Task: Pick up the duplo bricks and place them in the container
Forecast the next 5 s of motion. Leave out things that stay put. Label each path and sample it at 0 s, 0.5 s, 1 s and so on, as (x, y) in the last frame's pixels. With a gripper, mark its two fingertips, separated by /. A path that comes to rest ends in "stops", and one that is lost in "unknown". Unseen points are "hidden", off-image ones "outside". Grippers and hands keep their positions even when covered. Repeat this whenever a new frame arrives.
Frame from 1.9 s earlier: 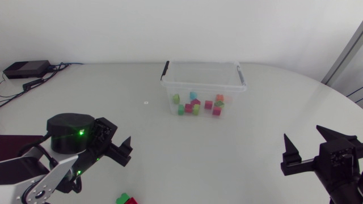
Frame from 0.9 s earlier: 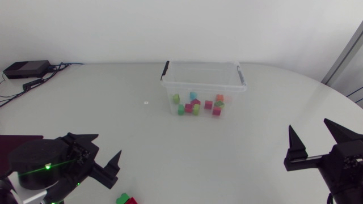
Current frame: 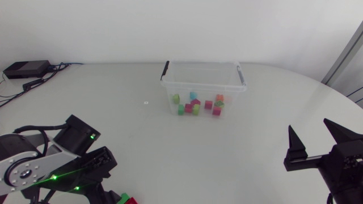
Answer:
green duplo brick: (123, 200) (123, 200) (127, 193) (129, 187) (135, 166) (145, 136) (155, 105) (174, 74) (178, 97) stops
robot's left gripper: (109, 178)/(120, 203) (113, 188)/outside (113, 174)/(123, 198) (124, 180)/outside (126, 177)/(132, 203) (127, 177)/(129, 186) (156, 106)/(160, 113) (178, 69)/(184, 73) (172, 65)/(187, 73) (148, 69)/(169, 81) (134, 103)/(154, 117)
robot's right gripper: (284, 129)/(321, 122) (284, 129)/(321, 122) (284, 129)/(321, 122) (284, 129)/(321, 122) (284, 129)/(321, 122) (284, 129)/(321, 122) (284, 129)/(321, 122) (284, 129)/(321, 122) (284, 129)/(321, 122) (273, 131)/(307, 121) (292, 126)/(328, 125)

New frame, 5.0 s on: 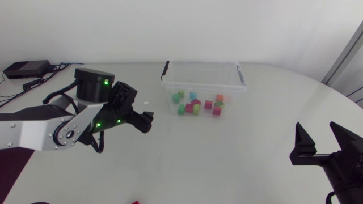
red duplo brick: (134, 203) (134, 203) (134, 203) (134, 203) (138, 199) (152, 144) (171, 83) (178, 69) hidden hidden (181, 88)
robot's left gripper: (134, 103)/(154, 117) (130, 140)/(146, 162) (123, 172)/(132, 203) (127, 189)/outside (135, 199)/outside (147, 157)/(150, 166) (168, 80)/(174, 85) (177, 66)/(183, 69) (172, 65)/(188, 74) (107, 47)/(133, 55) (50, 70)/(83, 77)

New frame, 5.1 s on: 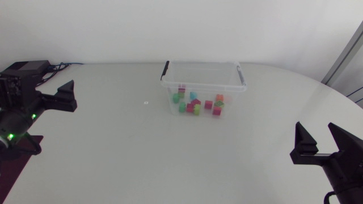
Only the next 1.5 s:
robot's left gripper: (45, 78)/(78, 84) (28, 100)/(66, 105) (38, 117)/(72, 120) unknown

